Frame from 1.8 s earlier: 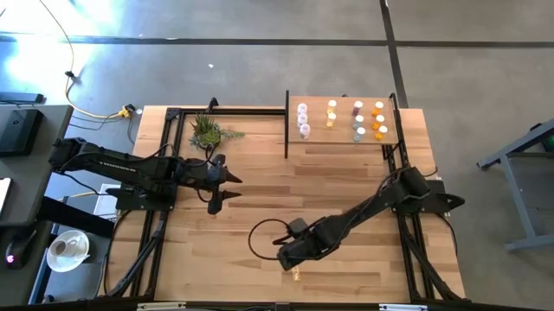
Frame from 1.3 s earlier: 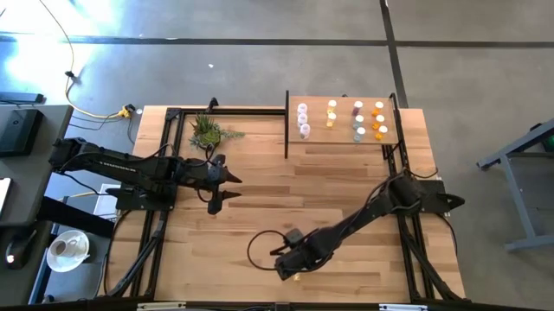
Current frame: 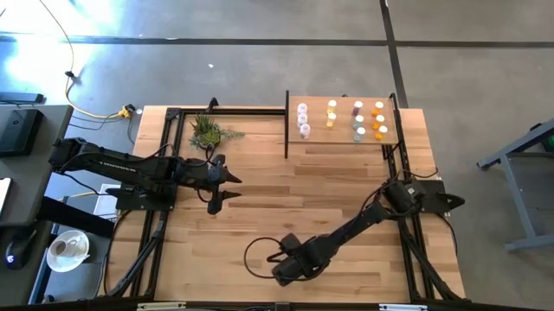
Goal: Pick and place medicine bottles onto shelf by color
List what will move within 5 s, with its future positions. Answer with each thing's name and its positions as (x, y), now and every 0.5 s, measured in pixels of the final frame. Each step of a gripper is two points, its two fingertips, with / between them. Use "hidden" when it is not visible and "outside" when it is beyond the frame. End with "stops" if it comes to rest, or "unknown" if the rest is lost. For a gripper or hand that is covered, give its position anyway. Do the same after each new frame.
yellow medicine bottle with white cap: hidden hidden (294, 220) (297, 204) (305, 185) (314, 168) (336, 153) (338, 146) (337, 139) (334, 133) (334, 131)
robot's left gripper: (242, 183)/(241, 195) (242, 183)/(241, 195) (242, 183)/(241, 195) (242, 183)/(242, 195) (244, 176)/(243, 189) (245, 171)/(245, 184) (245, 153)/(247, 166) (239, 129)/(244, 141) (233, 112)/(240, 123) stops
robot's right gripper: (291, 265)/(296, 262) (283, 245)/(288, 241) (287, 222)/(293, 219) (297, 201)/(302, 198) (297, 181)/(303, 177) (311, 165)/(317, 161) (333, 149)/(340, 147) (337, 142)/(344, 140) (335, 135)/(341, 133) (331, 126)/(338, 124) (332, 127)/(338, 126)

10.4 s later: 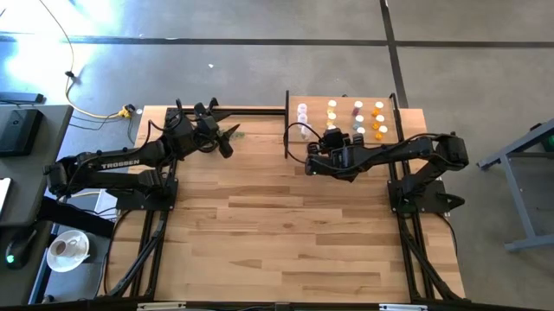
robot's right gripper: (327, 130)/(335, 129) (326, 132)/(334, 130) (327, 131)/(335, 129) (328, 130)/(336, 128) (328, 129)/(336, 128) (328, 130)/(336, 128) (328, 130)/(336, 128) (328, 130)/(336, 128) (326, 129)/(338, 127) (328, 123)/(341, 121) (331, 121)/(345, 117)

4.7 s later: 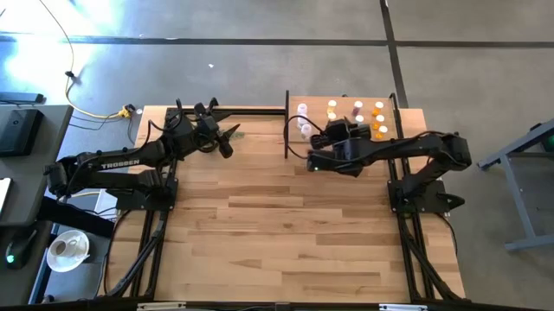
robot's left gripper: (233, 113)/(240, 123) (233, 113)/(240, 124) (233, 113)/(240, 124) (233, 113)/(240, 124) (233, 113)/(240, 124) (233, 113)/(240, 124) (233, 113)/(240, 124) (216, 108)/(223, 120) (195, 118)/(201, 130) (201, 136)/(205, 149) (209, 145)/(213, 158)
robot's right gripper: (329, 121)/(343, 118) (323, 122)/(336, 116) (306, 131)/(316, 120) (331, 145)/(339, 135) (344, 148)/(352, 139) (339, 164)/(344, 152) (337, 180)/(338, 168) stops

